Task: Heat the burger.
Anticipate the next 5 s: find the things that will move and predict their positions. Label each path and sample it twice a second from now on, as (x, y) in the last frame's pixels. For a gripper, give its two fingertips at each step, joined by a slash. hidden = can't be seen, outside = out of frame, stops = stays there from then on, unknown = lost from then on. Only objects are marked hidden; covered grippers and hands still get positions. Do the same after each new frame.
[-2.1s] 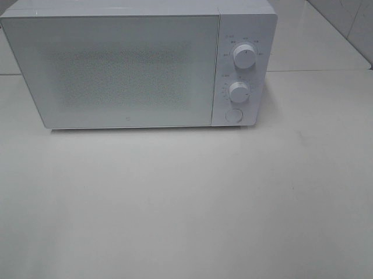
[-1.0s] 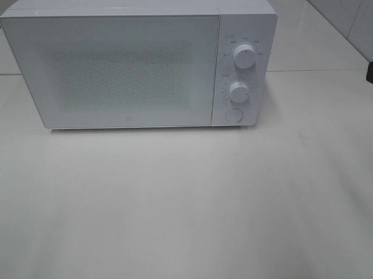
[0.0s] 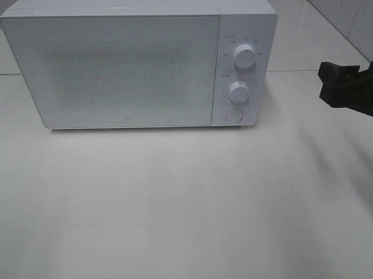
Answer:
right gripper: (346, 92)/(350, 92) (313, 111)/(317, 111) (280, 124)/(283, 124) (258, 128)/(261, 128) (255, 129)/(258, 130) (256, 131)/(257, 134) (253, 132)/(254, 135) (248, 125)/(248, 128) (241, 121)/(241, 124) (239, 116)/(239, 119) (239, 114)/(239, 117)

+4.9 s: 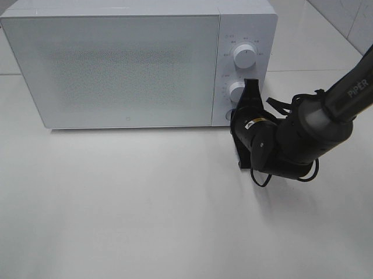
white microwave door: (118, 72) (118, 72) (113, 89) (85, 115) (63, 130) (51, 137) stops
right gripper: (240, 115)/(240, 117) (236, 114)/(236, 117) (234, 114)/(234, 117) (234, 114)/(234, 117) (235, 113)/(235, 116) (233, 114)/(233, 116) (228, 117)/(229, 120) (222, 120)/(224, 123) (227, 125)/(232, 142) (235, 117)/(236, 141) (230, 103)/(232, 131)

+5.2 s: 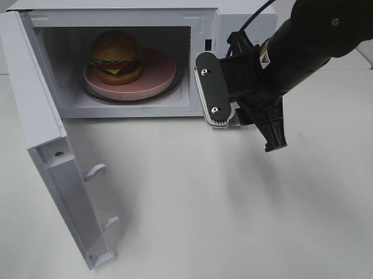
pink plate: (130, 74) (130, 74) (130, 74) (130, 74) (130, 74) (130, 74) (130, 74) (129, 76) (137, 75) (143, 75) (142, 77)
burger: (116, 58) (116, 58) (116, 58) (116, 58) (116, 58) (116, 58) (116, 58) (116, 59) (126, 57) (134, 57) (133, 59)
right gripper: (224, 96)/(228, 124) (207, 95)/(211, 124) (177, 86)/(180, 113) (161, 90)/(164, 115) (148, 90)/(150, 114) (143, 89)/(145, 112) (146, 88)/(147, 110) (146, 92)/(148, 105) (149, 91)/(150, 101) (150, 91)/(151, 99) (150, 94)/(151, 101)

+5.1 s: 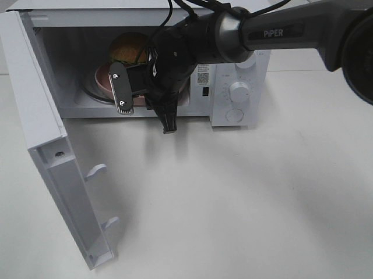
pink plate: (142, 78) (140, 78) (137, 84) (138, 91) (154, 100) (182, 109) (211, 114) (257, 121) (314, 123) (363, 121) (372, 124)
burger: (133, 59) (131, 57) (128, 62) (128, 67) (143, 73) (170, 80) (198, 83) (241, 88) (299, 88) (352, 87) (372, 95)
right gripper: (150, 94)/(151, 102) (154, 94)/(154, 102) (160, 99)/(161, 106) (169, 105)/(171, 112) (190, 113)/(191, 121) (224, 122)/(225, 130) (261, 127)/(262, 136) (313, 135)/(314, 145) (353, 138)/(354, 148) (372, 137)/(372, 146) outside

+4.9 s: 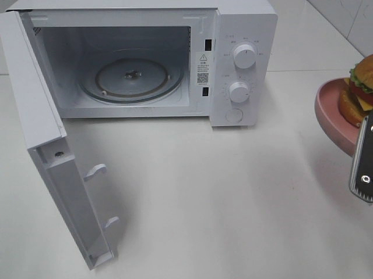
pink plate: (372, 124) hidden hidden hidden (372, 202) stops
right gripper: outside outside outside (368, 205)/(368, 216) (364, 205)/(362, 219) (362, 192)/(349, 213) (369, 180)/(352, 206) outside outside outside outside

